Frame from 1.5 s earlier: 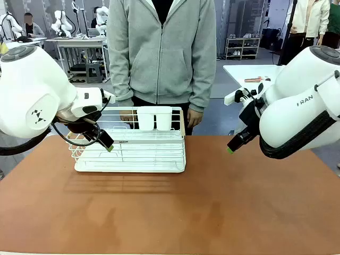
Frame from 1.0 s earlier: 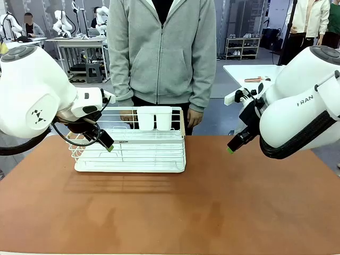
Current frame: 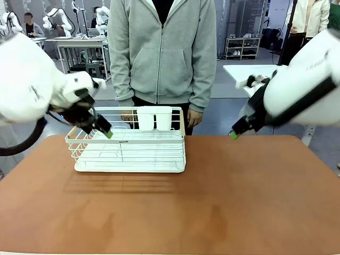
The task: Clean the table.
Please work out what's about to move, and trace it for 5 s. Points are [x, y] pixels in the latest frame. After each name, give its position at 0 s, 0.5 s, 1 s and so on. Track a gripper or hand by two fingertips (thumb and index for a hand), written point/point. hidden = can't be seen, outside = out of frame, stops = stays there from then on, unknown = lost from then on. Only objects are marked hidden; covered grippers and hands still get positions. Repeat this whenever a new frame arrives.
hand on the left: [134, 120]/[131, 124] [134, 120]/[131, 124] [134, 120]/[130, 124] [134, 120]/[130, 124] [134, 120]/[130, 125] [133, 121]/[130, 125] [136, 121]/[133, 125] [142, 119]/[139, 124] [174, 116]/[170, 122] [201, 110]/[195, 115] [201, 109]/[196, 114]
hand on the right: [188, 120]/[190, 127] [188, 120]/[189, 127] [188, 120]/[189, 127] [188, 121]/[189, 127] [187, 120]/[188, 127] [186, 119]/[187, 126] [186, 114]/[188, 120] [189, 101]/[191, 107] [219, 94]/[222, 98] [245, 78]/[253, 77] [246, 78]/[252, 79]
robot's left gripper: [111, 139]/[92, 133] [55, 81]/[49, 98] outside outside stops
robot's right gripper: [254, 131]/[234, 137] [287, 110]/[271, 96] [331, 107]/[324, 81] outside outside stops

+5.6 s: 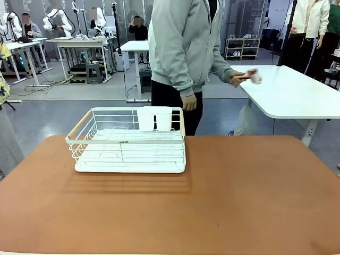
pink-handled lint roller: [250, 76] [197, 87] [162, 89] [148, 83] [120, 76] [79, 76] [69, 84] [65, 85] [58, 88] [54, 88] [53, 90]
hand on the left: [195, 106]/[190, 110] [174, 101]/[170, 107] [155, 81]/[152, 91] [145, 77]/[144, 87] [117, 73]/[112, 82] [77, 72]/[69, 84] [69, 78]/[61, 87] [65, 80]/[56, 88] [59, 82]/[50, 91] [54, 83]/[46, 91] [54, 85]/[45, 93]
hand on the right: [244, 74]/[240, 81] [202, 80]/[204, 88] [169, 80]/[169, 86] [151, 71]/[148, 80] [188, 97]/[191, 104] [209, 122]/[209, 128] [207, 126]/[207, 133] [202, 125]/[202, 132] [196, 126]/[196, 133] stops
robot's left gripper: outside outside outside outside outside outside outside outside [22, 57]/[16, 86] [39, 69]/[30, 97] [43, 73]/[34, 99]

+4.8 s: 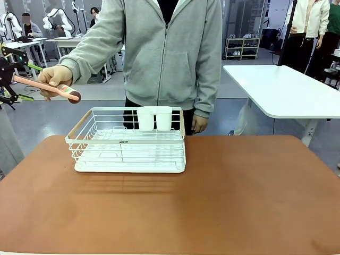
white wire dish rack: [129, 140] [129, 140] [129, 140] [129, 140] [129, 140] [129, 140] [129, 140] [130, 140] [132, 138] [137, 135] [162, 110]
hand on the left: [53, 84]/[45, 92] [54, 86]/[46, 94] [54, 86]/[46, 94] [61, 93]/[56, 101] [68, 101]/[66, 109] [76, 108]/[75, 116] [86, 114]/[83, 122] [95, 119]/[90, 127] [98, 119]/[92, 128] [104, 117]/[97, 127] [125, 98]/[118, 107]
hand on the right: [193, 126]/[193, 133] [195, 126]/[195, 133] [193, 125]/[193, 133] [193, 125]/[193, 132] [192, 125]/[192, 132] [191, 124]/[191, 131] [189, 124]/[189, 130] [187, 123]/[188, 130] [184, 123]/[189, 133] [185, 122]/[192, 135] [207, 100]/[214, 113]
robot's left gripper: [42, 72]/[34, 99] [45, 77]/[39, 97] [44, 85]/[43, 90] stops

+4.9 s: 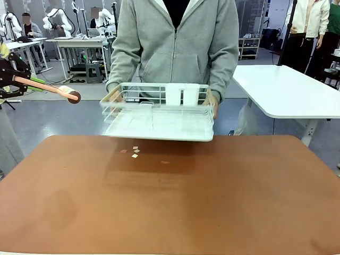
pink-handled lint roller: [53, 89] [53, 89] [51, 92] [49, 95] [53, 106] [73, 126] [73, 123] [86, 132] [93, 140] [100, 143] [117, 143]
white wire dish rack: [160, 113] [171, 101] [161, 98] [151, 94] [144, 90] [147, 88] [160, 88] [163, 89] stops
red paper scrap: [124, 151] [124, 151] [124, 151] [124, 151] [124, 151] [124, 151] [124, 151] [124, 151] [124, 151] [124, 151] [134, 148]
white paper scrap: [135, 156] [135, 156] [135, 156] [135, 156] [135, 156] [135, 156] [135, 156] [135, 156] [135, 156] [135, 156] [143, 155]
hand on the left: [122, 101]/[115, 109] [134, 88]/[129, 99] [126, 85]/[121, 97] [118, 83]/[114, 95] [113, 80]/[108, 92] [117, 77]/[112, 90] [127, 76]/[123, 89] [130, 77]/[126, 90] stops
hand on the right: [206, 103]/[212, 116] [215, 90]/[219, 101] [203, 88]/[207, 100] [191, 86]/[195, 98] [182, 82]/[186, 95] [184, 85]/[189, 97] [197, 84]/[201, 96] [200, 85]/[204, 97] stops
robot's left gripper: [44, 84]/[42, 90] [44, 84]/[42, 90] [44, 84]/[42, 90] [41, 82]/[39, 87] [48, 97]/[44, 100] [67, 116]/[63, 118] [67, 113]/[63, 115] [80, 120]/[77, 123] [88, 133]/[85, 136] [95, 133]/[91, 136] [103, 136]/[100, 138]

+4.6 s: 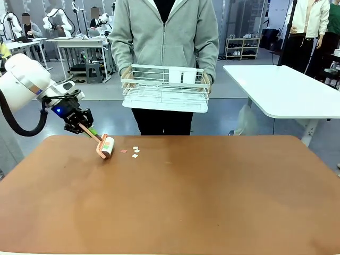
pink-handled lint roller: [101, 143] [121, 143] [140, 143] [146, 136] [143, 123] [131, 135] [131, 146] [146, 148] [157, 147] [140, 125] [109, 110]
white wire dish rack: [165, 88] [164, 89] [163, 89] [164, 89] [166, 89] [170, 89] [174, 89] stops
red paper scrap: [124, 151] [137, 147] [150, 143] [154, 133] [151, 121] [140, 133] [139, 144] [151, 147] [160, 144] hidden hidden
white paper scrap: [137, 151] hidden hidden hidden [154, 151] [154, 151] [154, 151] [154, 151] hidden hidden hidden
white paper scrap: [135, 156] [145, 155] [155, 154] [158, 147] [155, 134] [143, 147] [138, 157] hidden hidden hidden hidden
hand on the left: [133, 76]/[129, 89] [132, 76]/[128, 89] [131, 76]/[127, 89] [132, 76]/[127, 89] [134, 76]/[129, 89] [137, 76]/[133, 89] [141, 75]/[137, 88] [142, 76]/[138, 88] stops
hand on the right: [202, 84]/[206, 96] [201, 84]/[205, 96] [200, 84]/[204, 96] [201, 84]/[204, 96] [202, 84]/[206, 96] [205, 84]/[210, 96] [209, 84]/[213, 96] stops
robot's left gripper: [96, 134]/[92, 137] [106, 136]/[103, 138] [133, 138]/[130, 140] [144, 125]/[141, 128] [138, 111]/[135, 115] [124, 126]/[121, 129] [124, 137]/[121, 140] [142, 140]/[138, 142] [154, 139]/[150, 141] [145, 114]/[142, 117] [80, 99]/[75, 101]

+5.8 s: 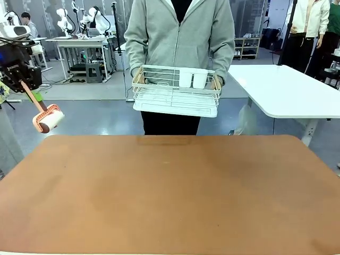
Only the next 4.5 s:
white wire dish rack: [176, 91] [172, 99] [167, 107] [160, 119] [165, 137] [166, 143] stops
hand on the left: [144, 78]/[140, 90] [138, 88]/[132, 98] [132, 98]/[125, 106] [122, 108]/[115, 117] [117, 118]/[110, 128] [120, 120]/[114, 129] [136, 121]/[131, 129] [155, 122]/[150, 129] [146, 122]/[143, 129] [138, 123]/[135, 130]
hand on the right: [212, 85]/[216, 96] [209, 91]/[213, 101] [205, 96]/[210, 105] [205, 103]/[209, 114] [214, 114]/[220, 125] [218, 116]/[222, 127] [218, 119]/[221, 129] [217, 124]/[219, 131] [204, 123]/[206, 129] [191, 121]/[193, 128]

